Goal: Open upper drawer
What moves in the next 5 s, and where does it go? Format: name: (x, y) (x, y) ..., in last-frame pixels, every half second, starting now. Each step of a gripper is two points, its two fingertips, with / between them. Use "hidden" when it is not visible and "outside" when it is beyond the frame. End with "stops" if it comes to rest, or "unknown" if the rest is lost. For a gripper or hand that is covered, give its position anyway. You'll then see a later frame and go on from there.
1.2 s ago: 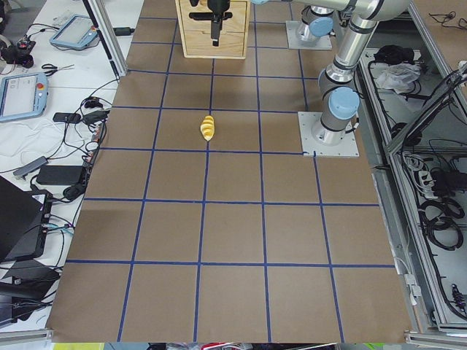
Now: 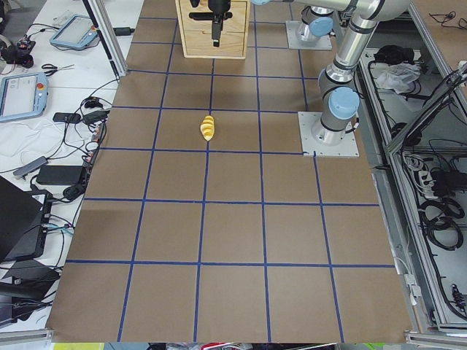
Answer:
robot gripper: (217, 47)/(217, 44) (216, 48)/(216, 45) (214, 47)/(214, 44) (209, 44)/(210, 41) (205, 41)/(205, 38) (205, 37)/(205, 35) (208, 34)/(208, 32) stops

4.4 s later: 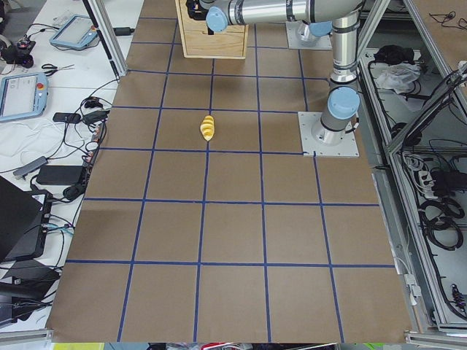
wooden drawer with black handle: (213, 14) (213, 14) (213, 15) (213, 16) (213, 19) (212, 21) (212, 25) (212, 27) stops
robot gripper: (211, 34)/(211, 32) (210, 36)/(210, 34) (209, 37)/(209, 35) (208, 40)/(208, 38) (207, 43)/(207, 41) (206, 46)/(206, 44) (204, 51)/(204, 49) (204, 56)/(203, 53) (203, 61)/(202, 58) (207, 56)/(206, 53) (211, 49)/(212, 46)

